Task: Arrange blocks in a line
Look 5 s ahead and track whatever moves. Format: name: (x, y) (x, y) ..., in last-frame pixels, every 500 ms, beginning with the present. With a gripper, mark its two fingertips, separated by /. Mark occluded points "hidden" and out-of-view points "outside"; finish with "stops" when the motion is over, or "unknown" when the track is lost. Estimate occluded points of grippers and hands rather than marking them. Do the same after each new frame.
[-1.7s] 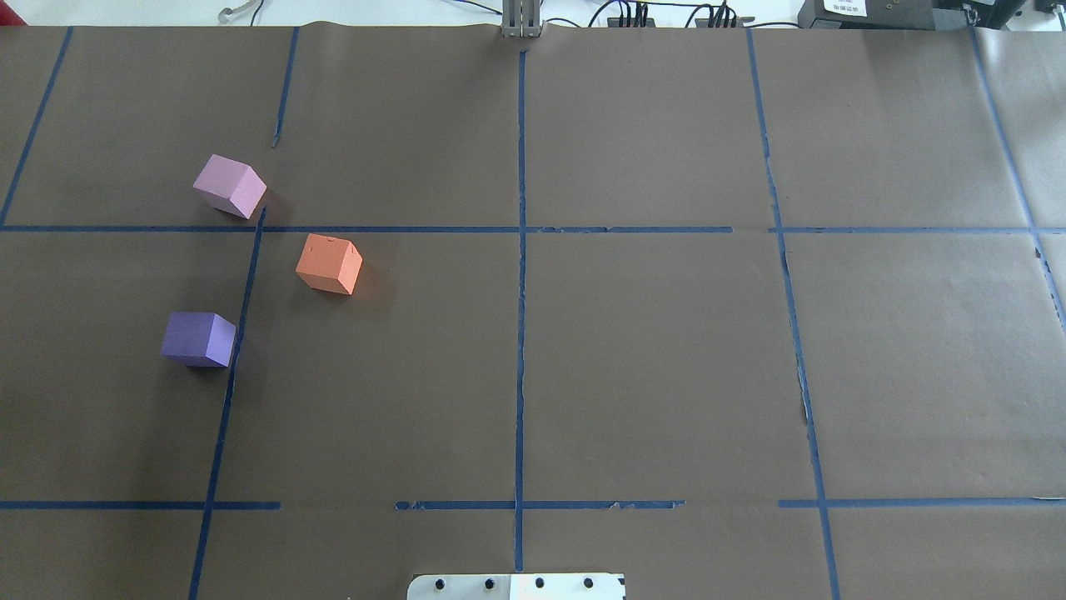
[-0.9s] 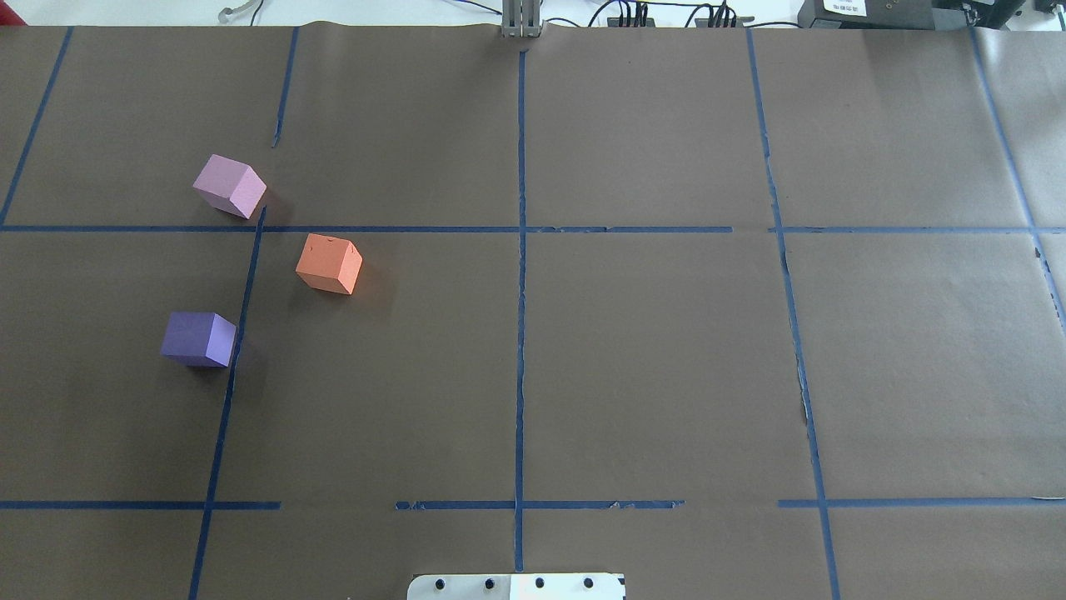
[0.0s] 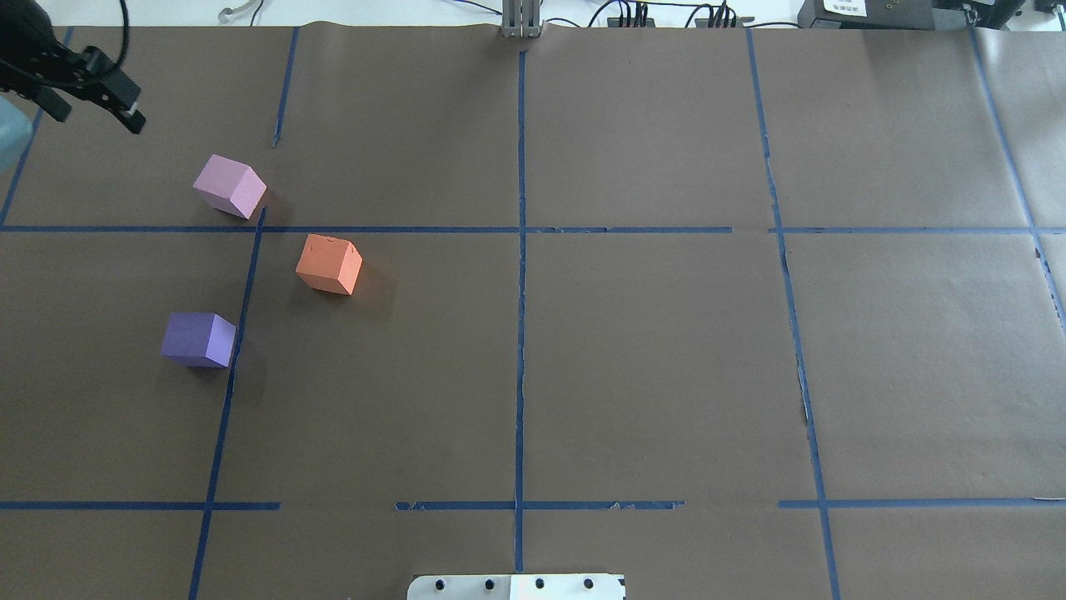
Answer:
orange block: (328, 263) (328, 263) (328, 263) (328, 263) (328, 263) (324, 262) (289, 237) (198, 186) (112, 175) (153, 209) (193, 244)
robot's left gripper: (68, 116)/(136, 128) (224, 181)/(287, 190) (277, 225)/(337, 232) (289, 242)/(348, 249) (295, 253)/(352, 261) (295, 256)/(350, 265) (290, 238)/(326, 242) (184, 164)/(225, 171) (77, 169)/(117, 179) (101, 195)/(138, 199) (180, 243)/(214, 246)

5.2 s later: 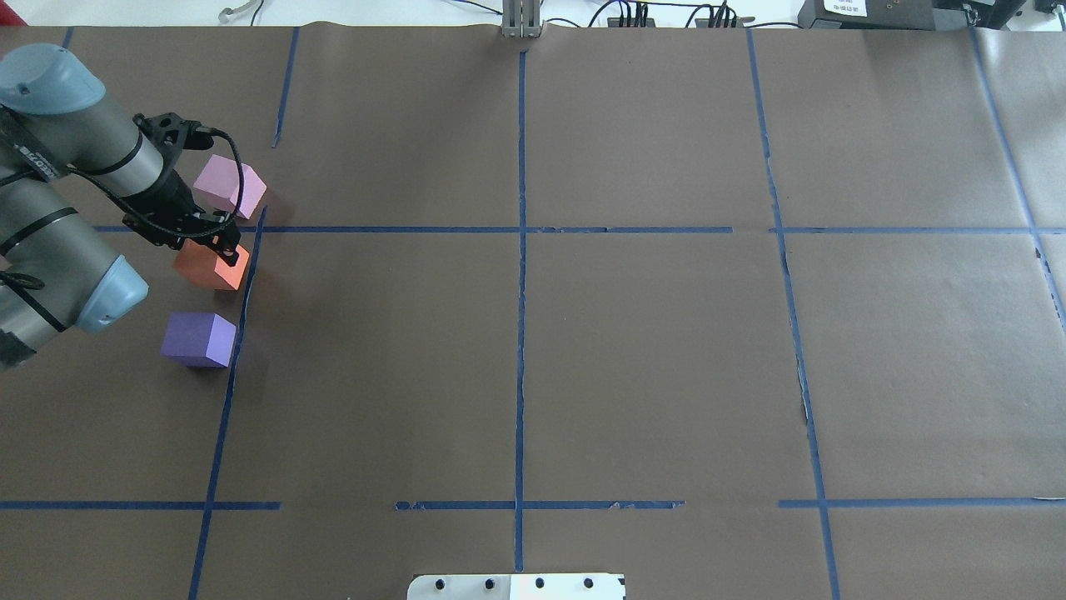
robot's left gripper: (198, 257)/(231, 260) (200, 265)/(233, 269) (198, 266)/(232, 270) (183, 248)/(238, 254) (92, 187)/(155, 196) outside outside outside outside outside outside

